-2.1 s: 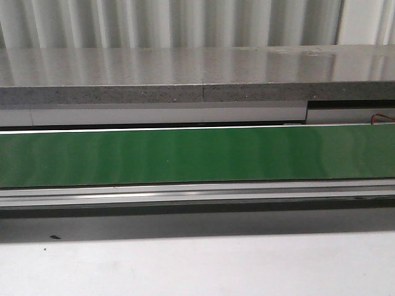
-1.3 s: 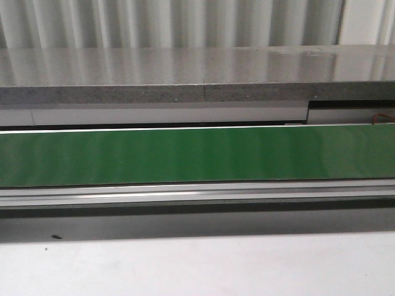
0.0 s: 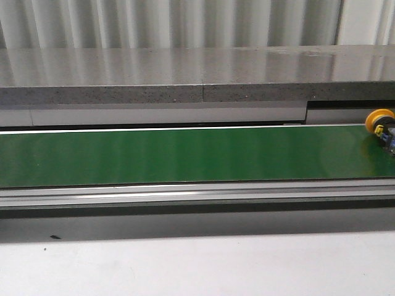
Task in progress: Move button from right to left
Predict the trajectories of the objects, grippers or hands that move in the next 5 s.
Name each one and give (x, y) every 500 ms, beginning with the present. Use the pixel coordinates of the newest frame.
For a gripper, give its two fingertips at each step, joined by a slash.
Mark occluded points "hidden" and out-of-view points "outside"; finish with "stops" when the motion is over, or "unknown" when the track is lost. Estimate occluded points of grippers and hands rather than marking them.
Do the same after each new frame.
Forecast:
yellow-capped push button: (393, 133) (366, 134) (338, 135) (310, 136) (280, 137) (251, 137) (222, 138) (194, 139) (167, 139) (138, 140) (112, 140)
robot's left gripper: outside outside outside outside outside outside outside outside (11, 128)/(60, 122) (105, 129)/(150, 126) (101, 171)/(145, 171)

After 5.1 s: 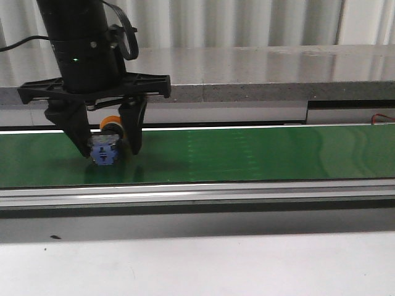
yellow-capped push button: (107, 141) (99, 128) hidden hidden hidden hidden hidden hidden hidden hidden hidden
robot's left gripper: (101, 176)/(139, 175) (95, 162)/(120, 161) outside/(17, 143) outside outside stops

